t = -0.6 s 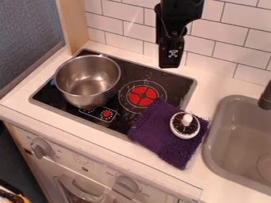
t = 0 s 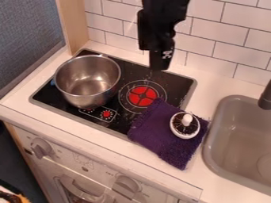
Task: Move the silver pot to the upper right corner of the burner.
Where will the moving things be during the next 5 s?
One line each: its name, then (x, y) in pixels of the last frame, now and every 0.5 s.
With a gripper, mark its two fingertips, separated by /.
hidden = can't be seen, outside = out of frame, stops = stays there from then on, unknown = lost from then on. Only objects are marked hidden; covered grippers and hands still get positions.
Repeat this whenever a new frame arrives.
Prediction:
silver pot: (87, 81) (87, 81) (87, 81) (87, 81) (87, 81) (86, 80) (98, 76) (127, 65) (156, 54) (178, 64) (181, 72)
black robot gripper: (152, 62)/(159, 70) (137, 66)/(150, 76) (121, 71)/(140, 82) (105, 75)/(130, 89) (102, 82)/(121, 94) (104, 90)/(113, 99) (115, 91)/(118, 98) (140, 82)/(144, 89) (166, 72)/(169, 79) (184, 83)/(187, 90) (186, 91)/(189, 100)

